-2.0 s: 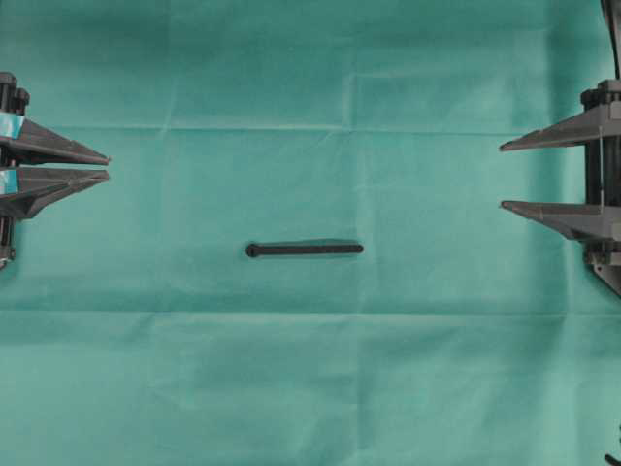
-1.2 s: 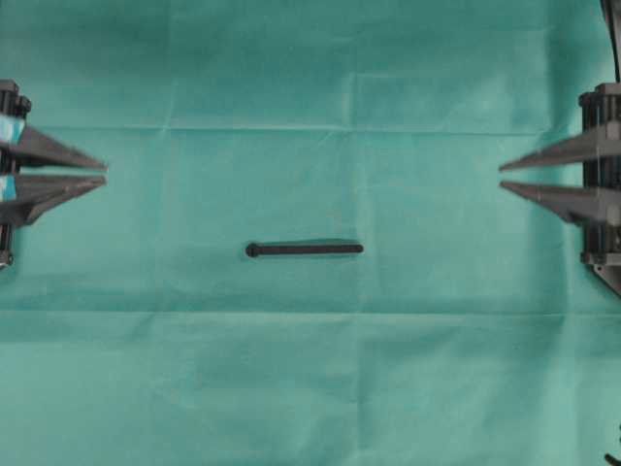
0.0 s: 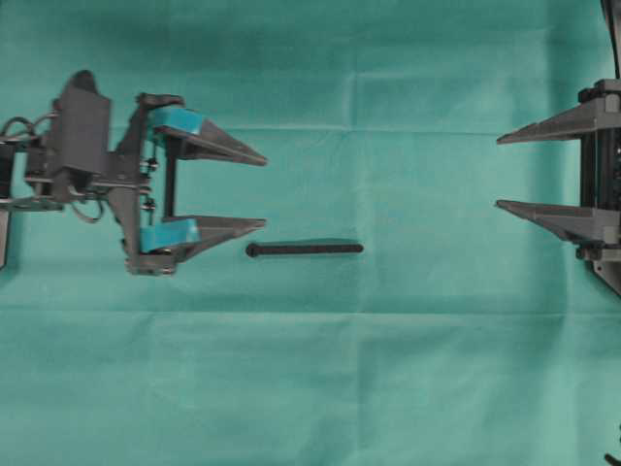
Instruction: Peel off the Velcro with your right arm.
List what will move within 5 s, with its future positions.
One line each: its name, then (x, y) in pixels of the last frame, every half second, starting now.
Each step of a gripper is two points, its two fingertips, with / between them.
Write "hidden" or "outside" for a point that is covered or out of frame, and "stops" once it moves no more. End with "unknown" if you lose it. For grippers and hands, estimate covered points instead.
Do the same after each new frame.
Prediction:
black Velcro strap: (304, 249) (304, 249) (304, 249) (304, 249) (304, 249) (304, 249) (304, 252) (307, 252) (315, 251) (324, 248) (325, 249)
robot's left gripper: (273, 158)/(268, 238) (306, 189)/(301, 265) (308, 215)/(305, 285) (307, 227)/(304, 292) (314, 229)/(313, 290) (312, 236)/(311, 293) (308, 243)/(308, 286) (307, 259)/(307, 266) (320, 259)/(320, 266) (324, 255)/(325, 262) (319, 258)/(320, 266)
robot's right gripper: (510, 198)/(509, 148) (510, 199)/(509, 150) (510, 199)/(508, 149) (508, 201)/(507, 151) (506, 203)/(504, 154) (505, 203)/(504, 154) (503, 203)/(502, 154) (503, 204)/(502, 155) (504, 204)/(503, 156) (507, 208)/(506, 158) (477, 217)/(475, 166)

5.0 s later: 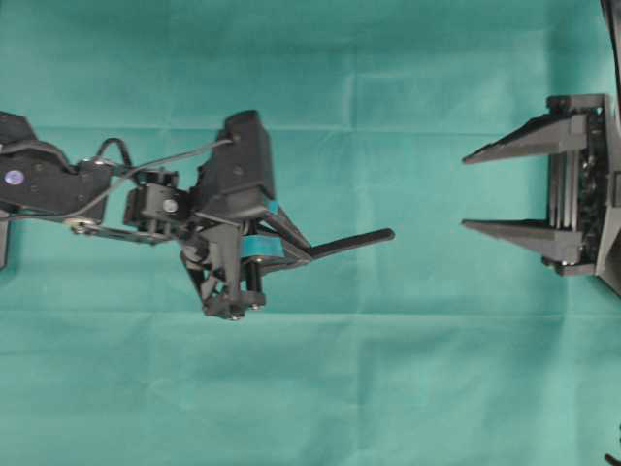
black Velcro strap: (325, 249) (307, 232) (303, 231) (302, 225) stops
robot's left gripper: (318, 257)/(319, 265) (297, 239)/(298, 247) (293, 238)/(293, 245) (293, 229)/(293, 236) stops
robot's right gripper: (476, 218)/(474, 167) (433, 228)/(432, 182) (387, 221)/(386, 177) (385, 222)/(384, 178) (376, 213)/(376, 191) (374, 204)/(374, 183) (362, 189)/(362, 180) (363, 189)/(363, 181) (360, 191)/(360, 188) (360, 190)/(360, 190) (355, 205)/(355, 204)

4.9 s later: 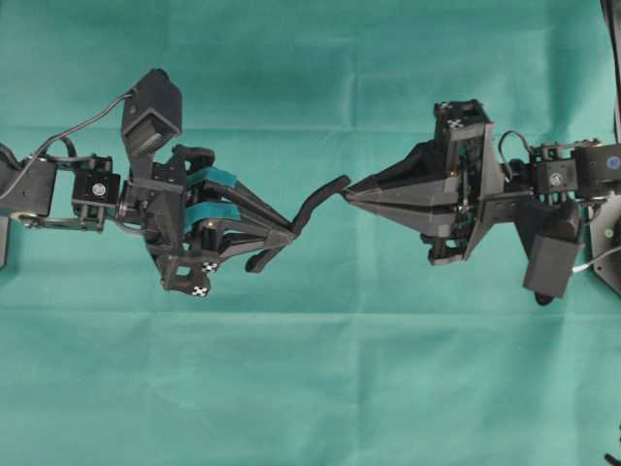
black Velcro strap: (298, 223) (302, 223) (303, 225) (304, 226) (302, 228) (296, 231) (294, 238) (298, 235) (304, 229) (309, 225) (312, 222)
robot's right gripper: (357, 201)/(357, 200) (352, 222)/(352, 221) (346, 233)/(346, 233) (336, 238)/(336, 237) (316, 241)/(316, 241) (302, 248)/(302, 248) (296, 262)/(296, 262) (306, 295)/(306, 295) (317, 295)/(316, 295) (331, 268)/(331, 268) (364, 252)/(364, 252)

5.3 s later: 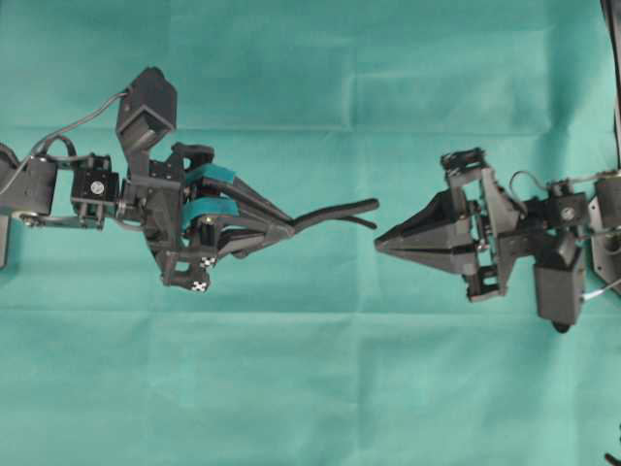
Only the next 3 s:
black Velcro strap: (312, 222) (311, 222) (309, 222) (301, 216) (291, 202) (288, 195) (286, 196)
robot's left gripper: (295, 224)/(296, 231) (295, 224)/(295, 230) (292, 225)/(292, 232) (283, 222)/(283, 229) (274, 196)/(274, 204) stops
robot's right gripper: (386, 246)/(385, 245) (391, 230)/(391, 230) (401, 187)/(401, 187) (406, 168)/(406, 167) stops

